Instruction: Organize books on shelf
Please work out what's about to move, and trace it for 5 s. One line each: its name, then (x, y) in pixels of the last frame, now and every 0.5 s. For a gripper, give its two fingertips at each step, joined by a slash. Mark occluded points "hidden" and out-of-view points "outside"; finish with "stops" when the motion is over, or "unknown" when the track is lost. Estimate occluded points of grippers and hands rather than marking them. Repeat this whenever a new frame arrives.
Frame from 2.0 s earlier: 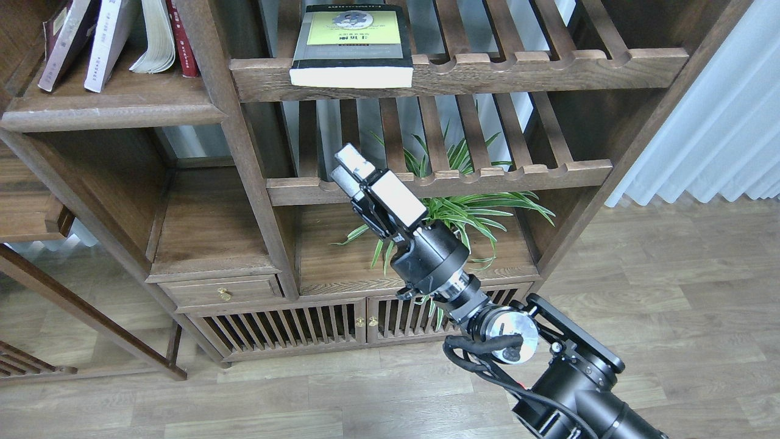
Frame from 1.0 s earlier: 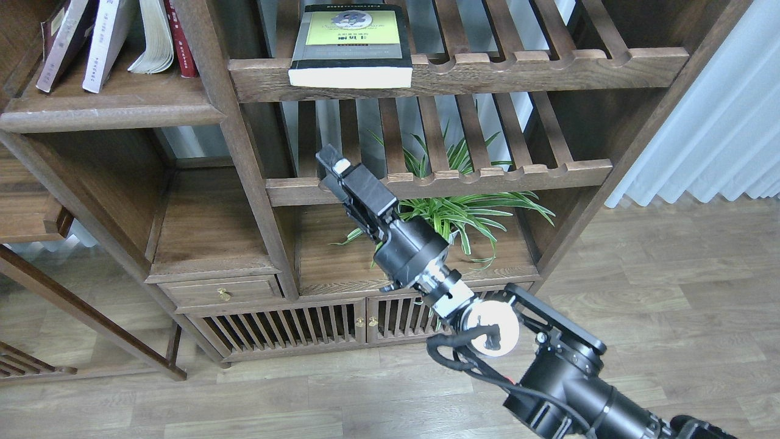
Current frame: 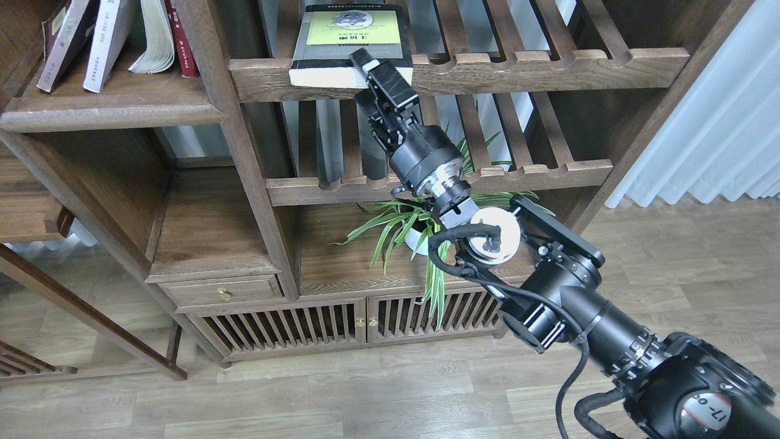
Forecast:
green and black book: (352, 44) (317, 39) (300, 75) (319, 160) (346, 182) (355, 199) (339, 268) (319, 283) (322, 284) (284, 282) (255, 262)
robot's left gripper: outside/(18, 397) outside/(18, 393) (62, 277)/(111, 285) (77, 285)/(136, 312) (103, 236)/(161, 261) (150, 234)/(204, 254) (211, 251)/(259, 269) (262, 253)/(300, 268) (324, 263)/(324, 264) (270, 256)/(270, 256) (239, 231)/(239, 231)
robot's right gripper: (381, 64)/(342, 86) (367, 49)/(364, 50) (334, 99)/(331, 100) (360, 193)/(358, 195) (381, 196)/(378, 198) (391, 225)/(388, 227) (372, 275)/(370, 277) (346, 291)/(344, 294) (343, 292)/(340, 295) (386, 277)/(347, 325) (413, 284)/(368, 326)

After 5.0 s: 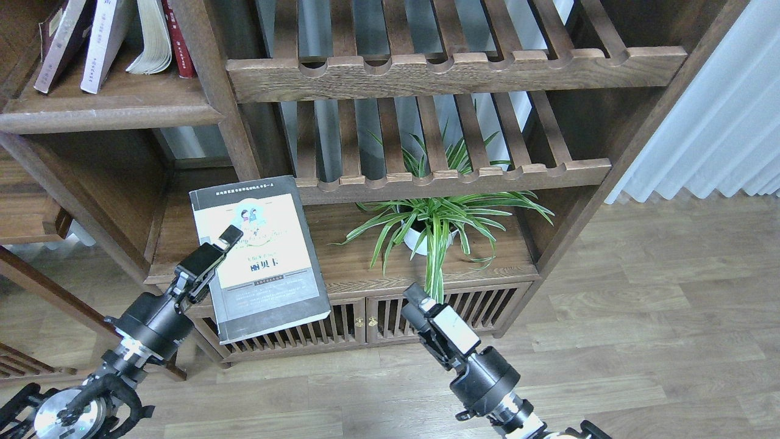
green and black book: (260, 259) (206, 216) (139, 160) (45, 71) (5, 27) hidden (6, 2) (9, 4) hidden (33, 32) (31, 32)
robot's left gripper: (241, 229)/(242, 230) (218, 216)/(219, 217) (133, 128)/(134, 129) outside outside outside outside outside outside outside outside
robot's right gripper: (418, 281)/(373, 322) (442, 274)/(395, 308) (436, 274)/(390, 307) (428, 264)/(381, 297) (424, 255)/(377, 288) (422, 248)/(374, 281) (425, 229)/(376, 261) (433, 227)/(384, 257) (445, 209)/(394, 238) (440, 197)/(389, 228) (440, 202)/(389, 232)

